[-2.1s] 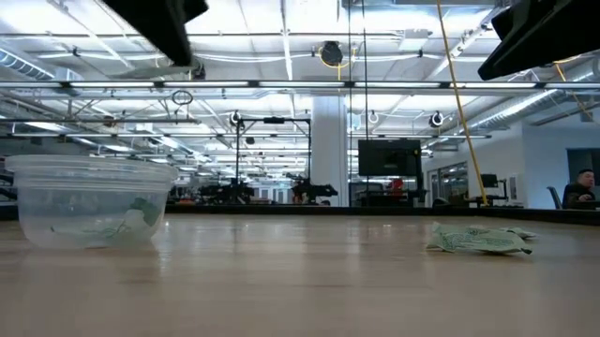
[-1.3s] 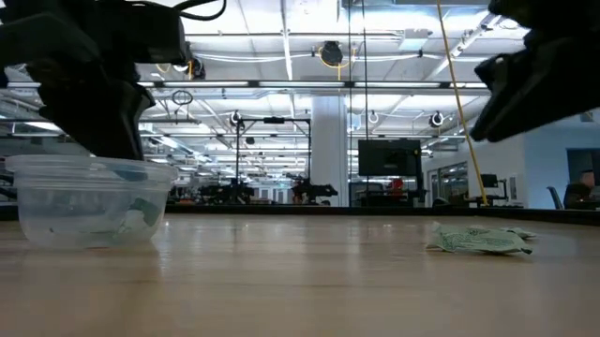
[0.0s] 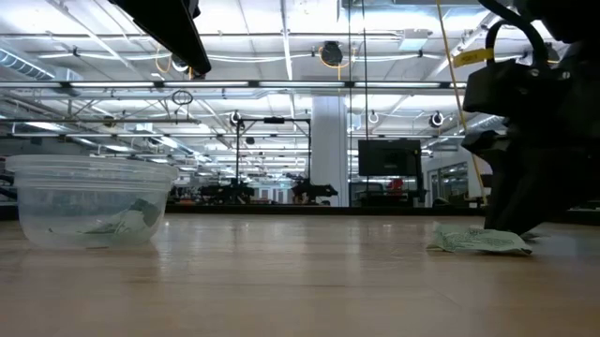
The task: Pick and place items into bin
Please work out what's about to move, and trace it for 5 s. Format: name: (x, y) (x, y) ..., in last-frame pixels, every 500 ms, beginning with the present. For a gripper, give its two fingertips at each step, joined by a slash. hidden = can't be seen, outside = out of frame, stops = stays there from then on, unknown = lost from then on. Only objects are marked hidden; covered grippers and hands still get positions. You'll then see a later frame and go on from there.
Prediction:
pale green printed packet: (478, 240) (478, 240) (478, 240) (478, 240) (478, 240) (478, 240) (478, 240) (478, 240) (476, 240) (420, 191) (221, 132)
pale green printed packet: (504, 235) (495, 235) (486, 235) (478, 235) (478, 235) (478, 235) (478, 235) (478, 235) (477, 235) (422, 186) (224, 129)
robot's left gripper: (208, 72)/(203, 66) (208, 72)/(203, 66) (208, 72)/(204, 66) (210, 72)/(205, 65) (271, 13)/outside (417, 122)/(425, 113) (441, 183)/(451, 178) (439, 196)/(453, 191) (437, 236)/(452, 237) (436, 214)/(436, 214) (205, 77)/(205, 77)
robot's right gripper: (501, 219)/(491, 214) (485, 179)/(484, 179) outside outside outside outside outside outside outside outside outside

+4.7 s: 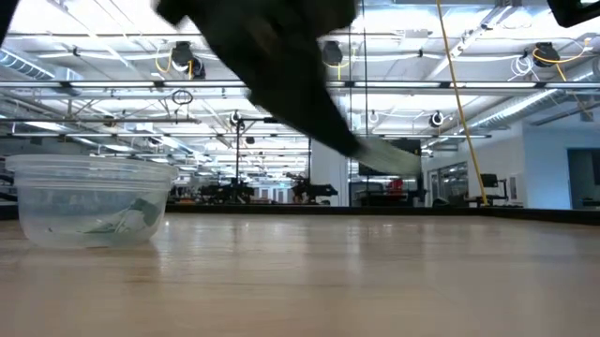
pale green printed packet: (384, 158) (112, 115) (102, 151) (93, 187) (82, 223) stops
pale green printed packet: (385, 154) (117, 112) (112, 149) (108, 185) (103, 222) stops
robot's left gripper: (364, 155)/(363, 155) (119, 103)/(119, 103) (90, 150)/(83, 148) (88, 144)/(78, 139) (114, 50)/(106, 36) outside (111, 48)/(104, 37) (111, 12)/outside (133, 71)/(127, 61) (153, 94)/(150, 85) (157, 97)/(154, 89)
robot's right gripper: outside outside outside outside outside outside outside outside/(550, 7) (554, 6)/(541, 16) (530, 31)/(521, 39) (523, 33)/(515, 40)

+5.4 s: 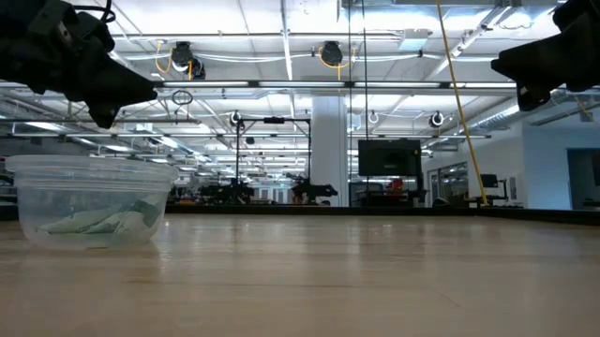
robot's left gripper: (157, 97)/(154, 89) (160, 95)/(157, 87) (159, 108)/(156, 101) (157, 118)/(154, 112) (154, 133)/(152, 127) (155, 131)/(153, 125) (155, 130)/(153, 124) (151, 116)/(148, 108) (143, 81)/(137, 71) (141, 67)/(135, 57) (141, 67)/(135, 57)
robot's right gripper: (507, 50)/(501, 55) (495, 53)/(489, 58) (490, 74)/(485, 79) (492, 74)/(486, 79) (494, 75)/(488, 80) (492, 93)/(486, 97) (492, 93)/(486, 97) (493, 77)/(487, 82) (494, 70)/(488, 76) (494, 66)/(488, 72) (494, 63)/(488, 69)

